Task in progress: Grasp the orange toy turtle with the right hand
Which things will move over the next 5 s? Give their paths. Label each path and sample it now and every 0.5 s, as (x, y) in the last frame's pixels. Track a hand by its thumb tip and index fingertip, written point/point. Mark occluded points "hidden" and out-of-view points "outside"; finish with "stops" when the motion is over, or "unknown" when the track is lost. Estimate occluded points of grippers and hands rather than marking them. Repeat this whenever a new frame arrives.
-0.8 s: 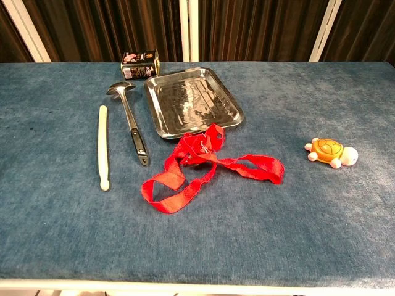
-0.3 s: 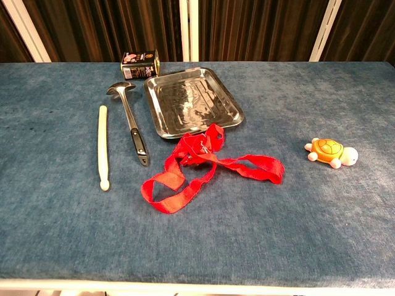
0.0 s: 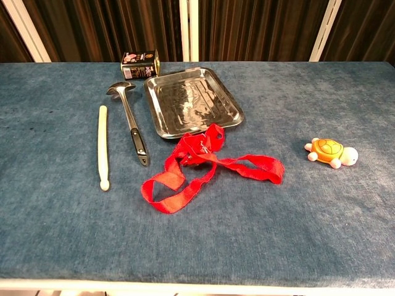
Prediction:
right robot hand: outside (363, 147)/(329, 88) (334, 163)/(303, 119) (335, 161)/(316, 140) (328, 155)/(315, 138) (338, 158)/(325, 139) (336, 158)/(317, 138) (331, 152)/(325, 138) (337, 154)/(325, 135) (336, 152)/(325, 137) (336, 150)/(328, 138)

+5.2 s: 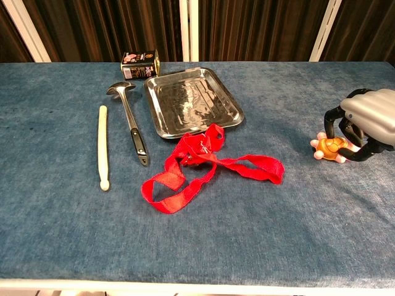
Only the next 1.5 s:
orange toy turtle: (336, 148) (332, 149) (328, 149) (323, 149)
right robot hand: (338, 150)/(330, 138) (345, 159)/(319, 106) (333, 152)/(322, 136) (333, 160)/(314, 128)

